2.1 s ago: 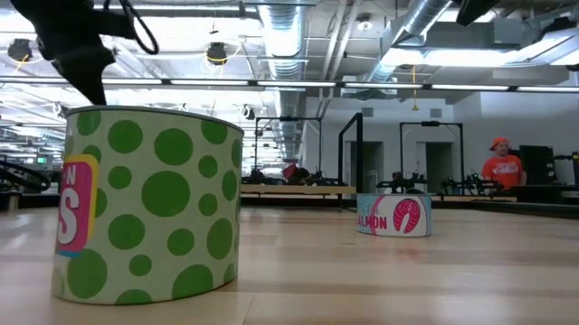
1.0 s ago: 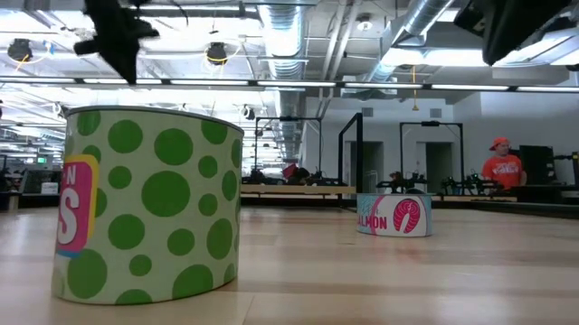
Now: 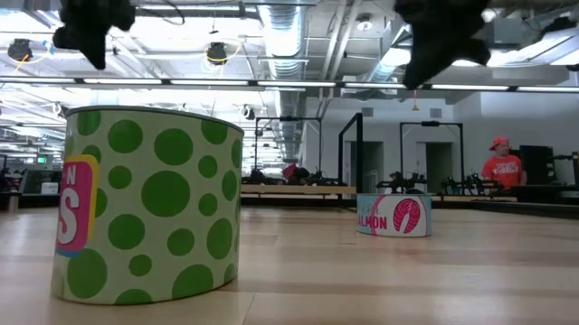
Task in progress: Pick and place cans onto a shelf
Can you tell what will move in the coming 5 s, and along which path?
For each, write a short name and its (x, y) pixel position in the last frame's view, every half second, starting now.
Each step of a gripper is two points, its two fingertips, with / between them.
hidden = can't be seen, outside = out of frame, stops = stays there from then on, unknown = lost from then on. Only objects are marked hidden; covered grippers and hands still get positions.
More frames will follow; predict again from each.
robot's left gripper: (103, 69)/(103, 69) (62, 55)/(62, 55) (101, 104)/(101, 104) (89, 132)/(89, 132) (86, 151)/(86, 151) (95, 151)/(95, 151) (108, 146)/(110, 150) (107, 148)/(112, 159) (98, 168)/(99, 183) (114, 169)/(114, 186) (115, 167)/(114, 184)
robot's right gripper: (403, 83)/(408, 88) (383, 96)/(387, 99) (398, 107)/(402, 109) (402, 110)/(406, 111) (403, 110)/(406, 110) (405, 111)/(408, 111) (403, 110)/(407, 111) (403, 110)/(407, 110) (406, 111)/(409, 111) (413, 113)/(415, 114) (414, 113)/(416, 114)

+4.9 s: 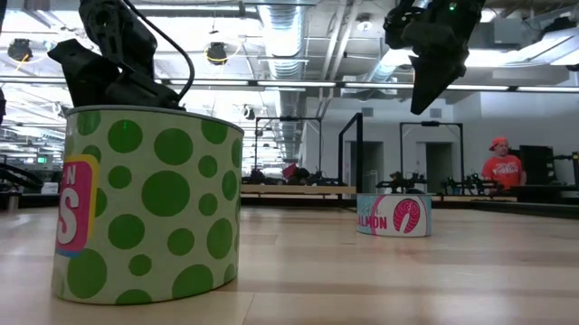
robot's left gripper: (116, 167)/(114, 184) (106, 171)/(105, 187) (111, 167)/(110, 183) (119, 157)/(118, 172) (110, 153)/(107, 168) (114, 156)/(108, 171) (128, 163)/(123, 177) (158, 149)/(156, 162) (133, 152)/(129, 164) (109, 152)/(105, 168) (108, 154)/(105, 169)

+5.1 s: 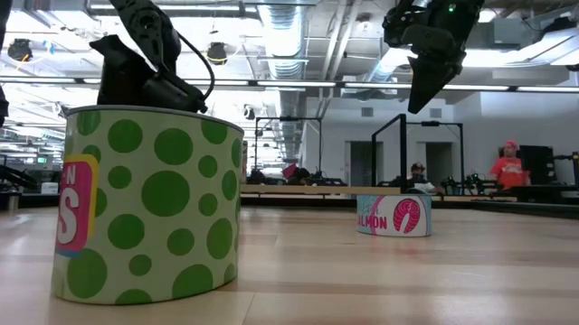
robot's left gripper: (110, 156)/(107, 171) (109, 162)/(108, 169) (107, 169)/(107, 169) (128, 145)/(128, 145) (153, 85)/(155, 87) (148, 93)/(148, 93) (137, 129)/(137, 129) (121, 141)/(121, 141) (127, 164)/(127, 164) (136, 173)/(136, 173) (130, 180)/(130, 180)
robot's right gripper: (410, 113)/(412, 113) (410, 113)/(413, 113) (411, 113)/(413, 113) (411, 113)/(413, 114) (411, 113)/(413, 114) (404, 109)/(407, 110) (421, 119)/(422, 119) (431, 127)/(432, 127) (431, 127)/(433, 127) (434, 128)/(435, 128) (440, 130)/(441, 130)

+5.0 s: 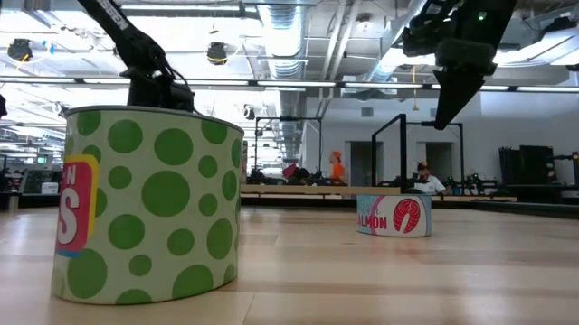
yellow can: hidden hidden (56, 188) (54, 187) (51, 187) (44, 187) (75, 188) hidden hidden hidden (221, 191)
robot's left gripper: (130, 180)/(130, 180) (115, 185)/(115, 185) (139, 159)/(139, 159) (166, 98)/(166, 98) (75, 116)/(75, 116) (51, 147)/(51, 147) (77, 169)/(77, 169) (148, 181)/(148, 181) (90, 118)/(90, 118) (66, 163)/(66, 163) (127, 183)/(127, 183)
robot's right gripper: (440, 130)/(441, 130) (441, 130)/(441, 130) (439, 130)/(439, 129) (439, 130)/(439, 129) (438, 130)/(439, 130) (437, 131)/(438, 130) (436, 130)/(438, 130) (438, 131)/(440, 131) (436, 130)/(438, 131) (431, 129)/(432, 130) (423, 123)/(425, 124)

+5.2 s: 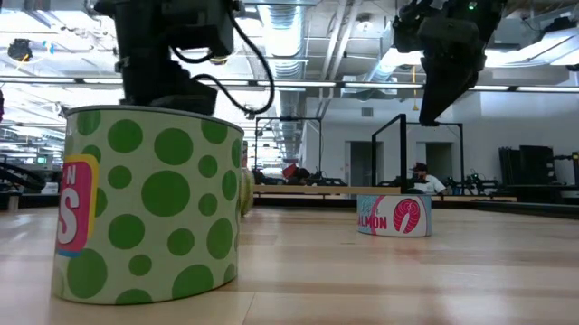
yellow can: (221, 191) (223, 191) hidden hidden hidden (304, 192) (324, 193) (339, 193) (352, 193) (376, 192) (387, 193)
robot's left gripper: (159, 183)/(159, 183) (182, 141)/(182, 141) (155, 176)/(155, 176) (156, 185)/(156, 185) (201, 182)/(201, 182) (269, 141)/(269, 141) (271, 145)/(270, 147) (281, 150)/(278, 154) (306, 165)/(303, 169) (309, 176)/(307, 182) (305, 169)/(306, 175)
robot's right gripper: (422, 122)/(424, 124) (426, 124)/(428, 126) (427, 125)/(429, 126) (431, 125)/(433, 127) (433, 126)/(435, 127) (432, 125)/(434, 127) (454, 156)/(456, 157) (421, 198)/(422, 197) (430, 198)/(431, 198) (428, 199)/(429, 199) (458, 200)/(458, 199)

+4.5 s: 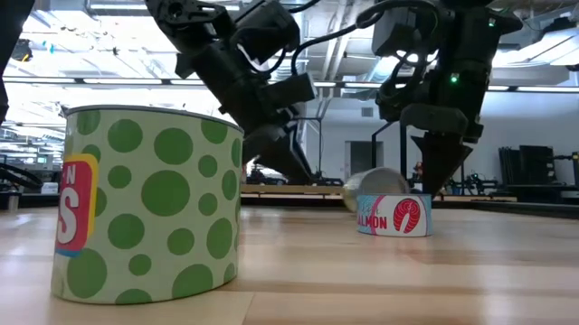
yellow can: (376, 192) (387, 193) (375, 192) (351, 192) (319, 192) (306, 192) (315, 192) stops
robot's left gripper: (309, 176)/(307, 182) (305, 169)/(306, 175) (237, 128)/(236, 129) (190, 102)/(190, 101) (219, 155)/(221, 153) (262, 183)/(264, 183) (272, 181)/(275, 181) (280, 174)/(283, 174) (281, 174)/(284, 174) (284, 174)/(287, 173) (287, 170)/(291, 169)
robot's right gripper: (428, 199)/(429, 199) (458, 200)/(458, 199) (440, 175)/(439, 174) (360, 143)/(359, 141) (337, 135)/(335, 134) (330, 165)/(323, 159) (319, 173)/(316, 168) (329, 182)/(328, 172) (329, 179)/(331, 169) (336, 182)/(338, 175) (338, 181)/(339, 177)

